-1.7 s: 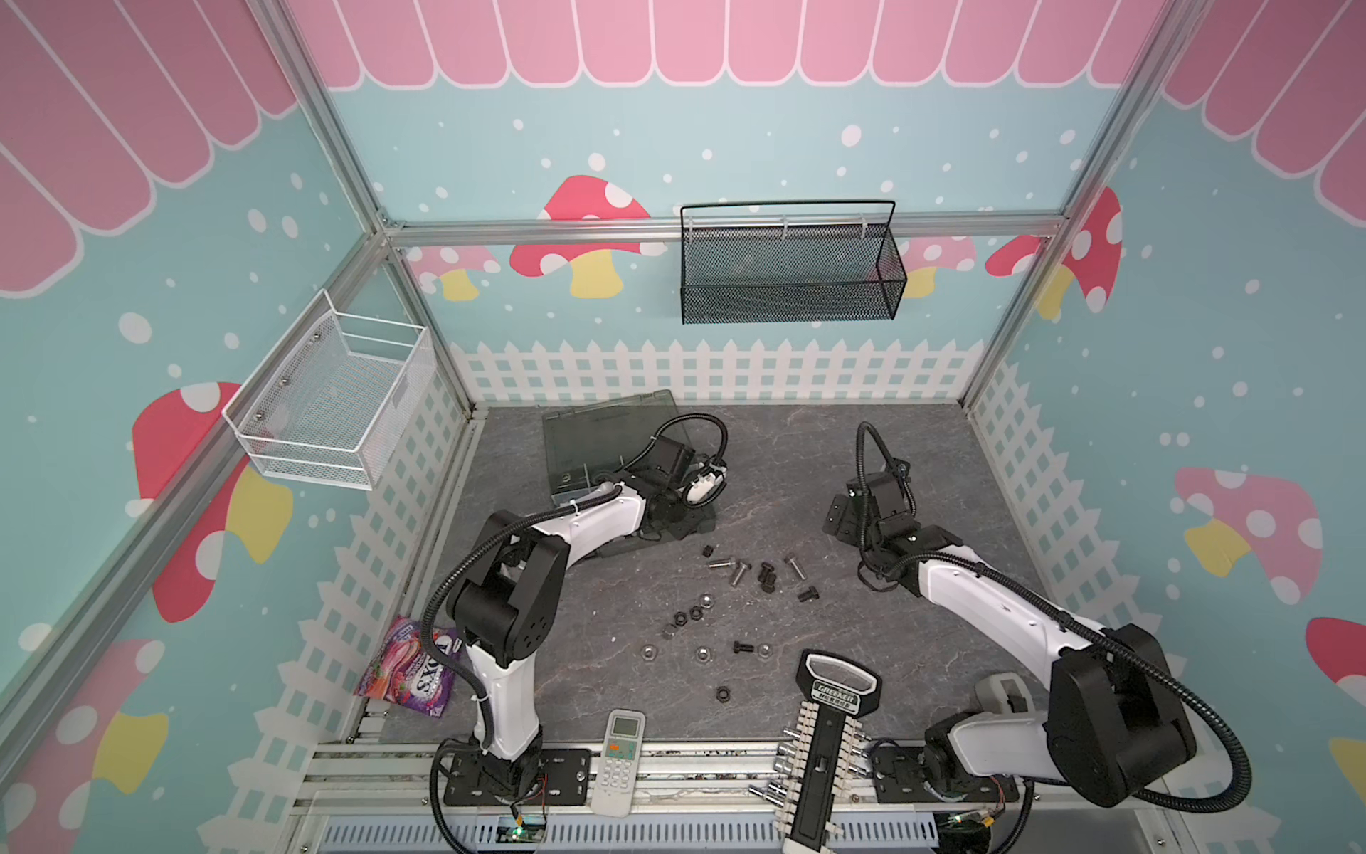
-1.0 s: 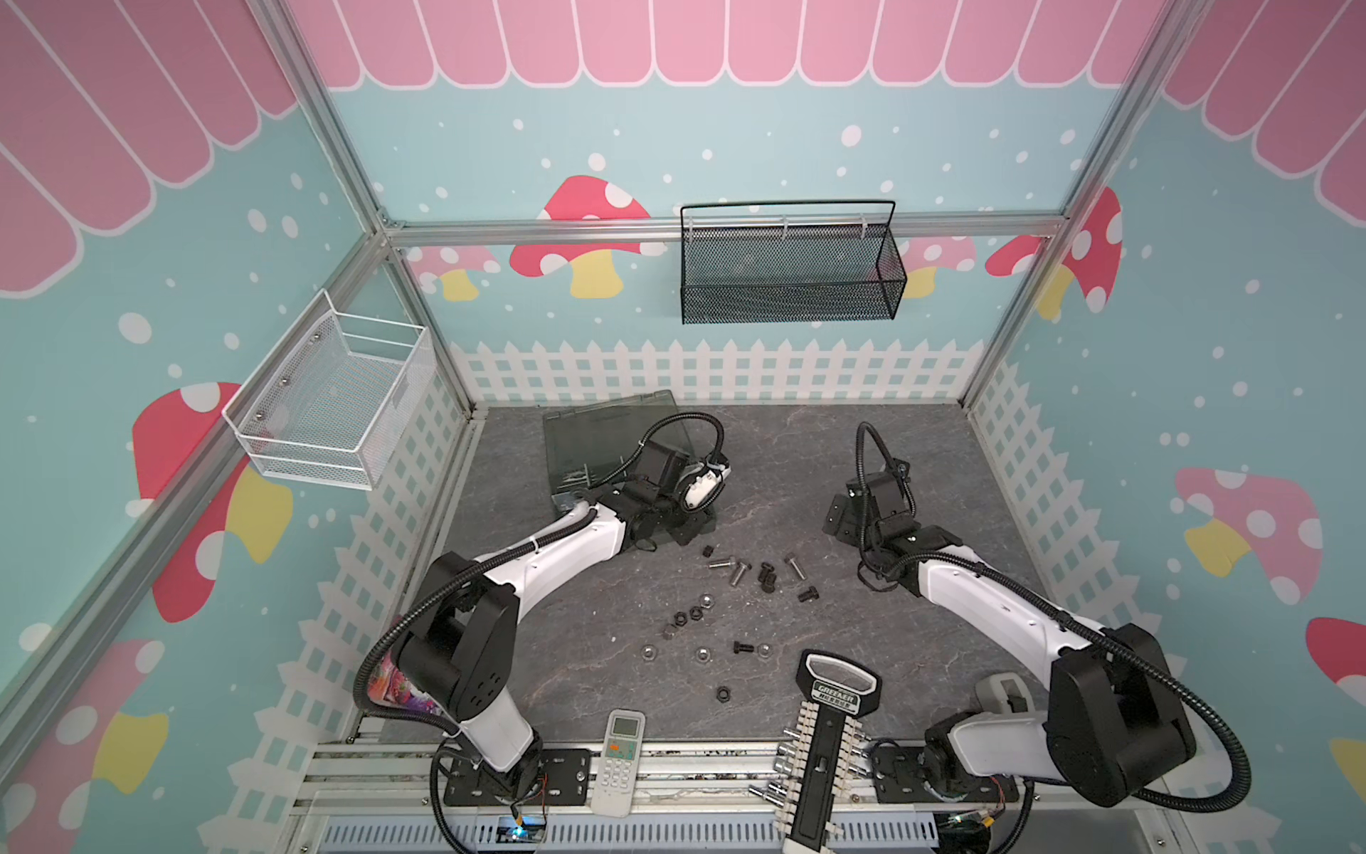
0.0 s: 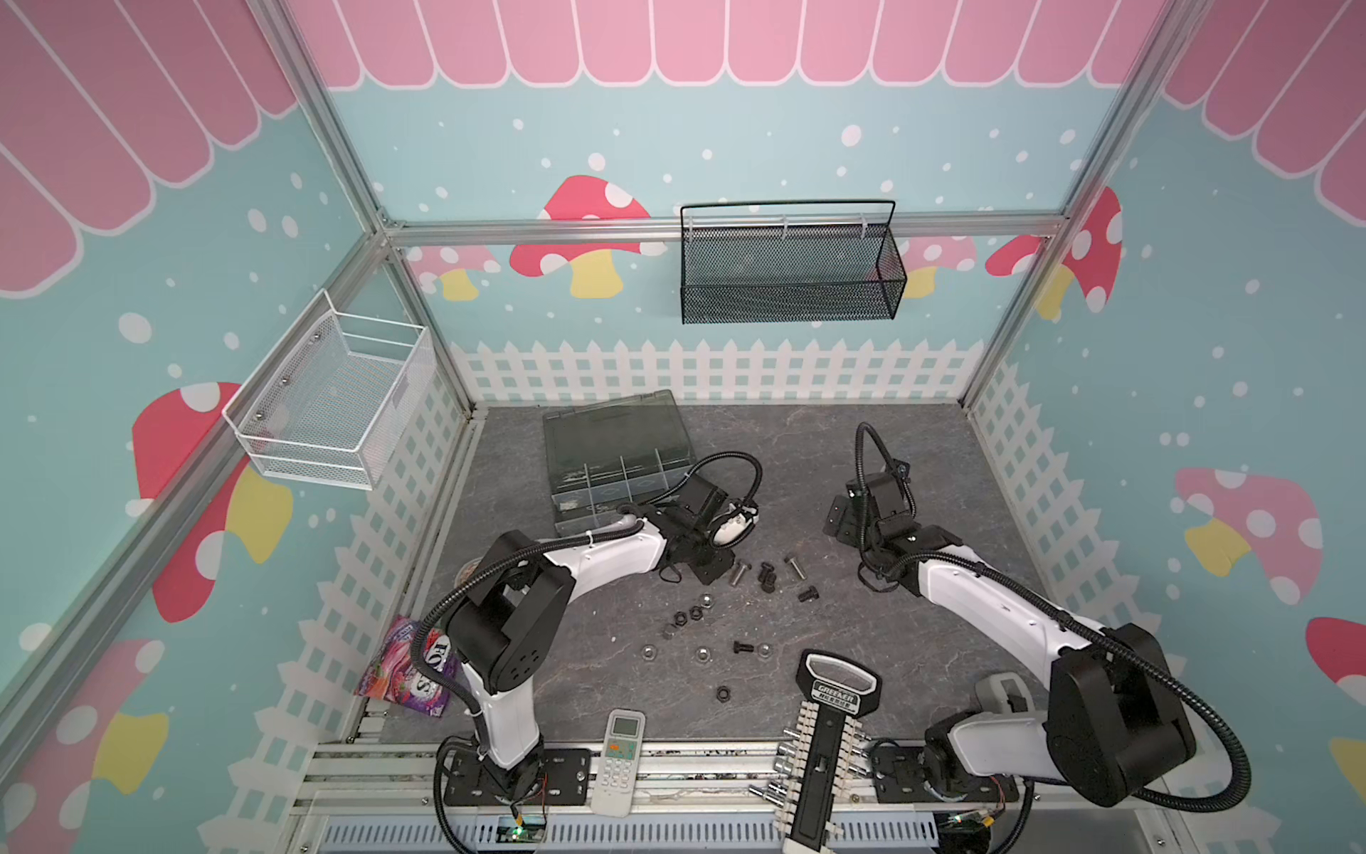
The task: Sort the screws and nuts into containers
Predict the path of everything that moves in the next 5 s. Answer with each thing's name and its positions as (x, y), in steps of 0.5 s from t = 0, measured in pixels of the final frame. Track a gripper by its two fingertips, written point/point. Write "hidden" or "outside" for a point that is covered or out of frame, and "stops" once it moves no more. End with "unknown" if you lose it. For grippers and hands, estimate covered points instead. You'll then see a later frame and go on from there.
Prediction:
robot's left gripper: (720, 552)/(731, 565) (724, 560)/(732, 571) (721, 563)/(730, 574) (726, 573)/(730, 577) (725, 564)/(728, 568) (686, 516)/(690, 520) (669, 506)/(673, 510) (671, 507)/(676, 512) (677, 501)/(687, 511) (712, 519)/(730, 534) (725, 553)/(746, 566)

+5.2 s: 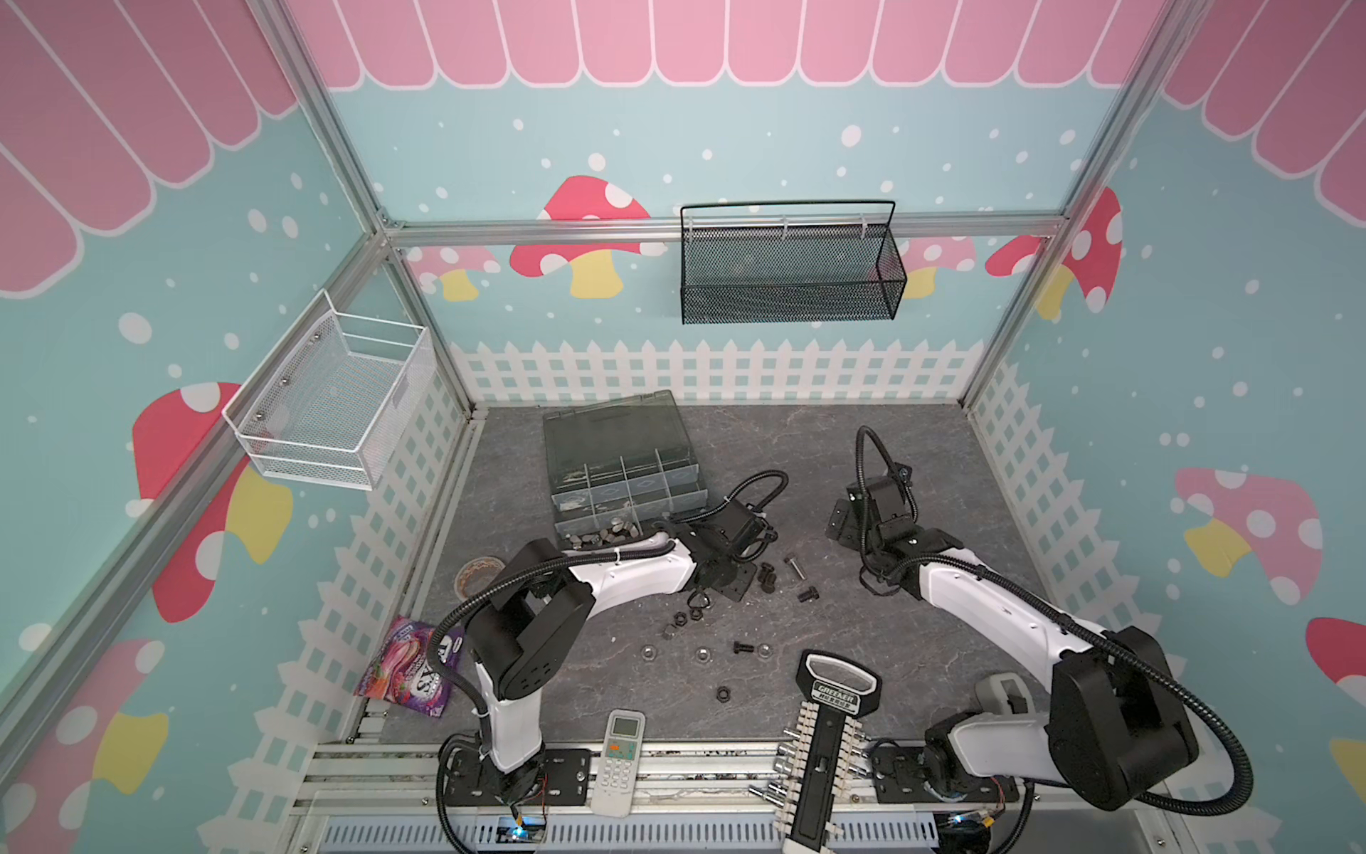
robot's left gripper: (725, 567)/(746, 579) (726, 576)/(742, 586) (735, 575)/(742, 579) (733, 564)/(738, 567) (681, 505)/(685, 507) (675, 508)/(679, 511) (676, 506)/(684, 511) (675, 502)/(686, 508) (663, 498)/(697, 512) (632, 518)/(684, 521) (610, 538)/(660, 529)
robot's right gripper: (841, 514)/(892, 533) (841, 514)/(893, 534) (841, 514)/(893, 533) (841, 514)/(893, 533) (841, 514)/(893, 533) (841, 514)/(893, 533) (840, 515)/(892, 534) (836, 518)/(887, 535) (827, 530)/(871, 540) (809, 554)/(842, 556) (792, 568)/(818, 567)

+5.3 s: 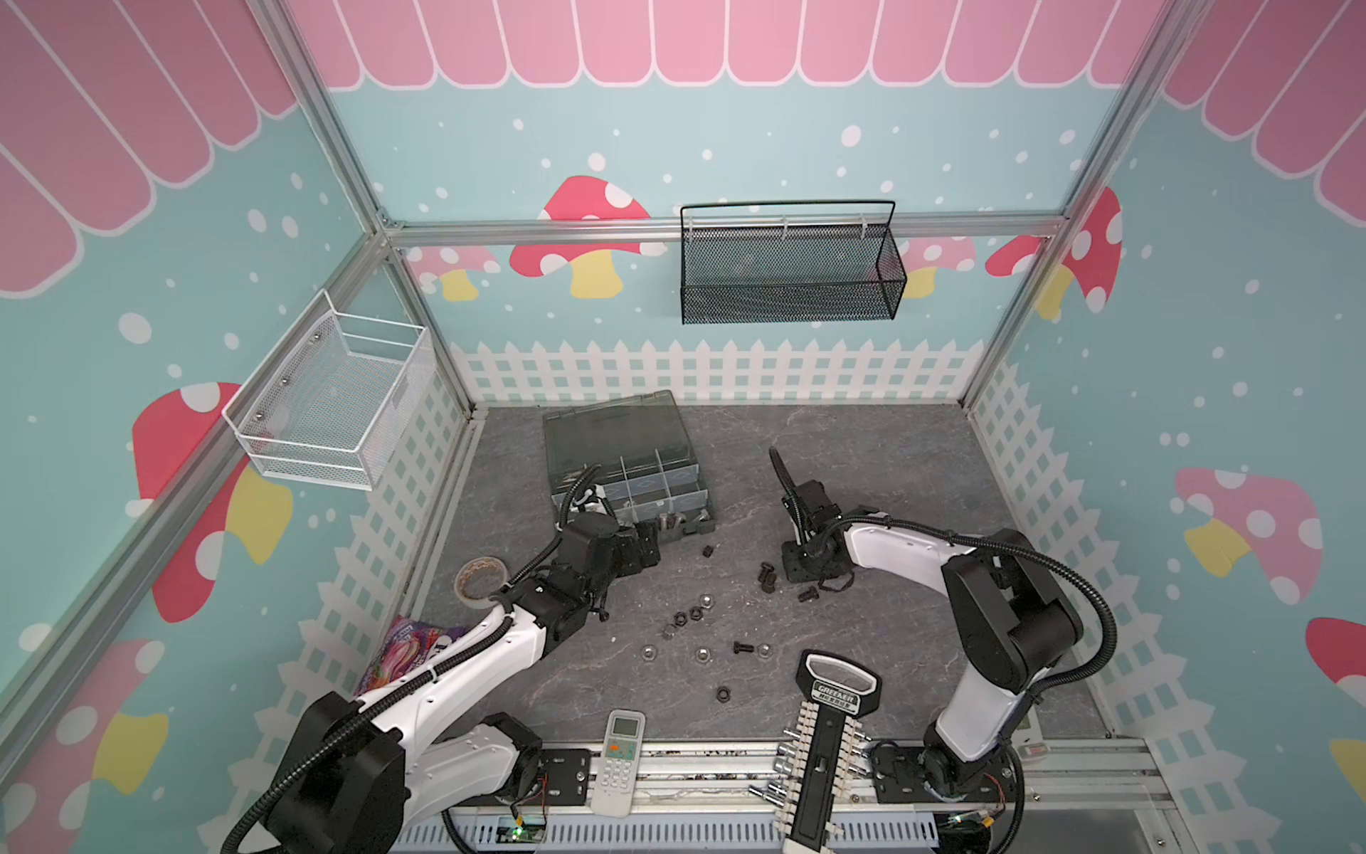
robot's left gripper: (604, 538)/(654, 527) (588, 537)/(637, 522) (579, 548)/(627, 528) (577, 550)/(623, 528) (573, 549)/(619, 527) (571, 549)/(616, 526) (568, 553)/(614, 531) (579, 560)/(623, 543) (612, 580)/(649, 576) (656, 612)/(683, 619) (657, 633)/(677, 640)
robot's right gripper: (790, 571)/(809, 569) (790, 570)/(797, 570) (738, 505)/(745, 504) (668, 508)/(674, 506) (650, 512)/(655, 510) (643, 516)/(658, 511) (652, 504)/(668, 498) (683, 496)/(703, 491) (743, 500)/(793, 499) (793, 498)/(849, 511) (809, 499)/(864, 518)

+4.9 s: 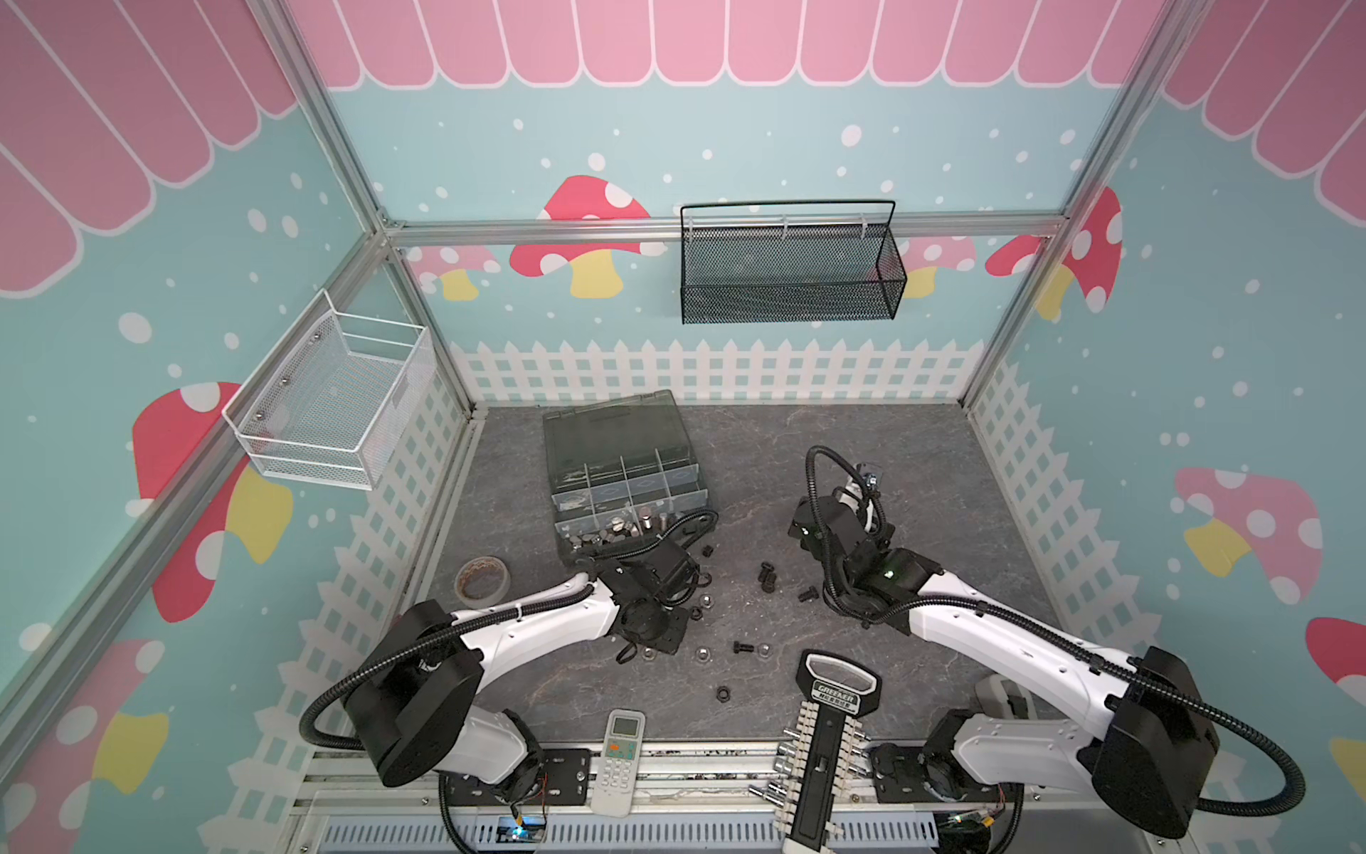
robot's left gripper: (658, 632)/(679, 639) (659, 632)/(676, 638) (667, 633)/(673, 635) (656, 575)/(660, 576) (614, 494)/(618, 493) (608, 489)/(612, 488) (609, 491)/(613, 491) (605, 489)/(618, 488) (601, 501)/(619, 499) (623, 596)/(648, 596) (642, 637)/(666, 640)

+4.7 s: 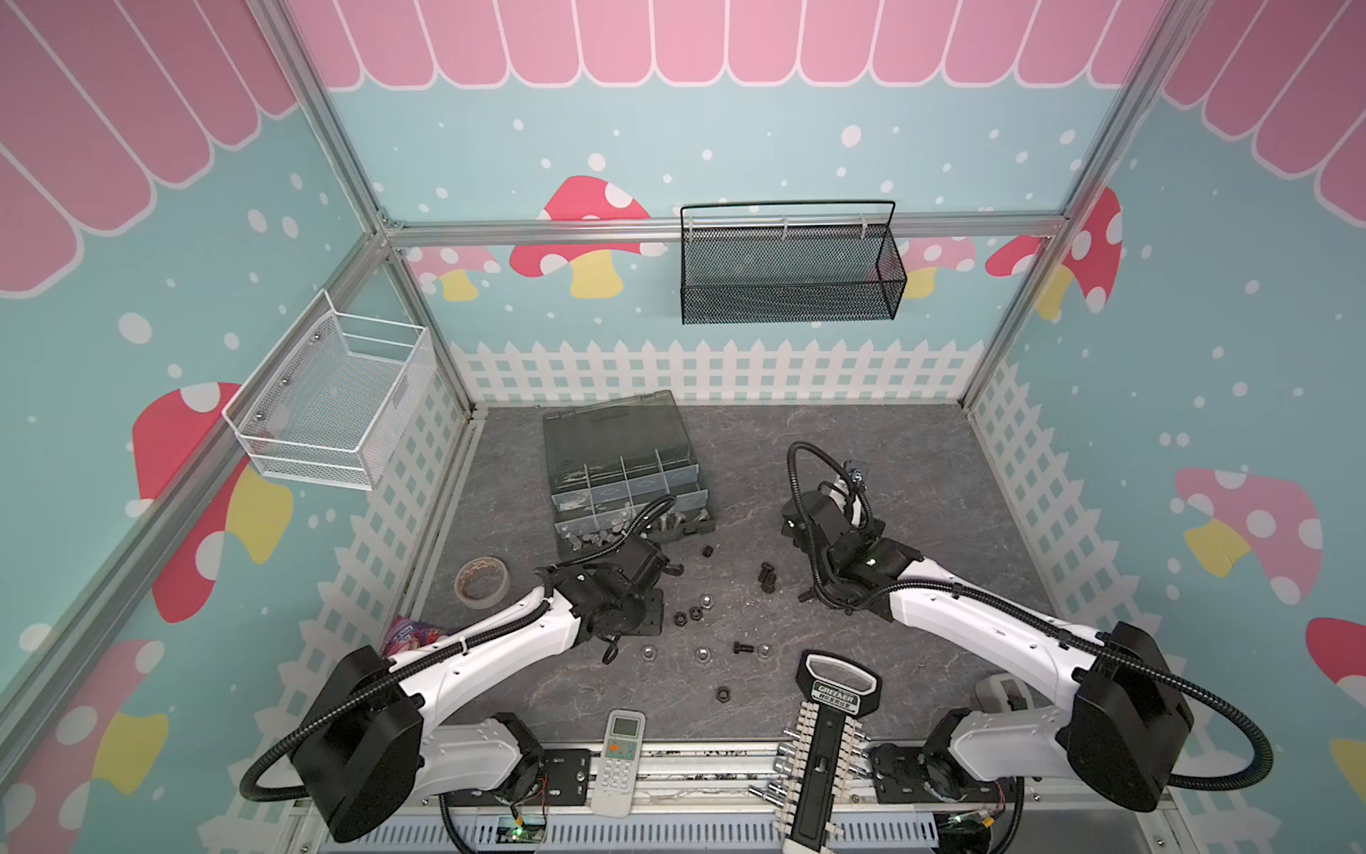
robot's left gripper: (634, 614)/(658, 614) (641, 643)/(665, 646) (634, 656)/(655, 660) (641, 651)/(655, 654) (643, 645)/(654, 647) (645, 537)/(655, 537) (616, 483)/(625, 482) (608, 494)/(618, 492) (602, 494)/(621, 491) (620, 508)/(645, 506) (676, 571)/(709, 578)

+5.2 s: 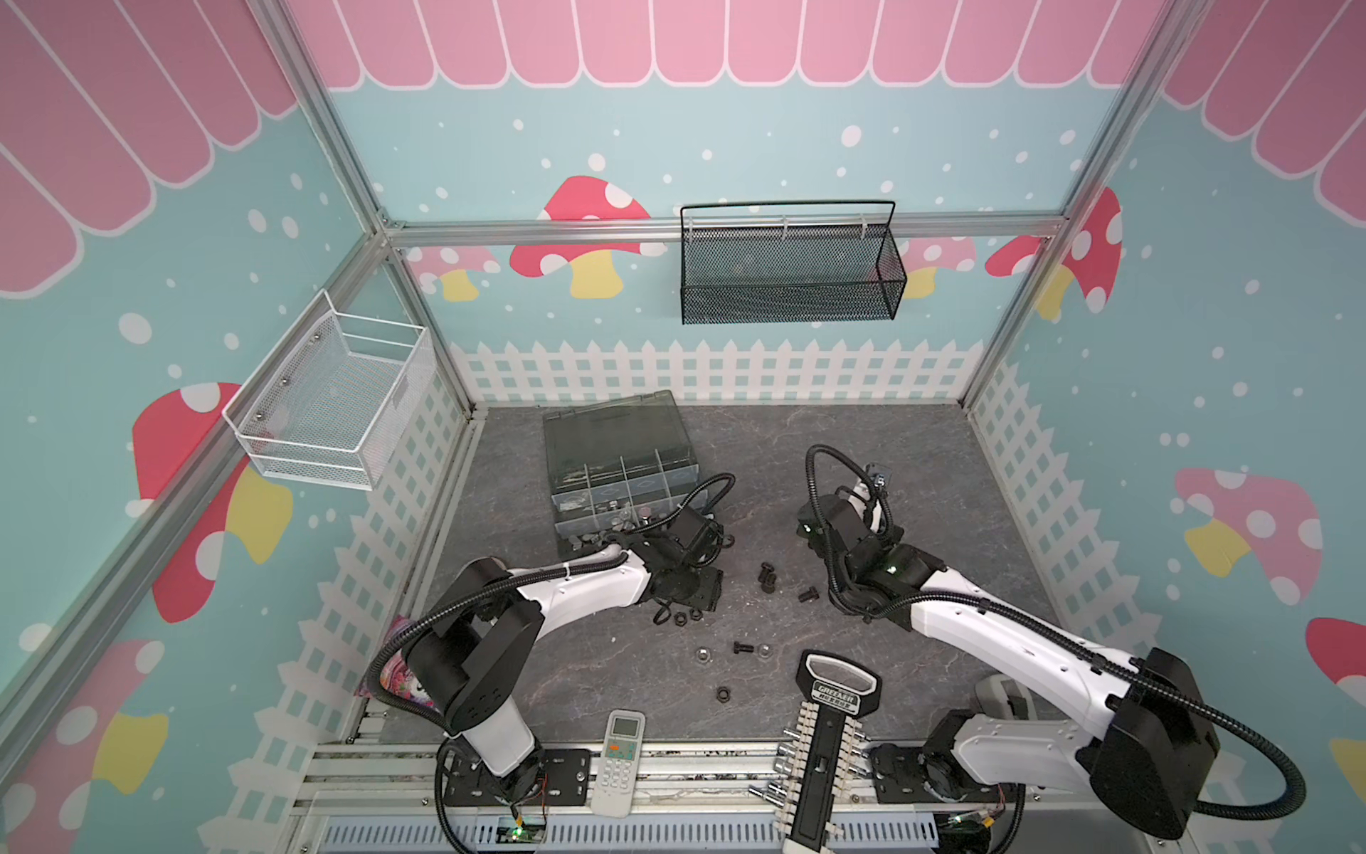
robot's left gripper: (687, 585)/(719, 593) (696, 594)/(719, 604) (694, 592)/(712, 600) (694, 594)/(709, 601) (692, 597)/(707, 604) (694, 598)/(703, 603) (666, 540)/(675, 542) (613, 483)/(623, 483) (613, 494)/(623, 493) (606, 497)/(624, 496) (616, 506)/(639, 506)

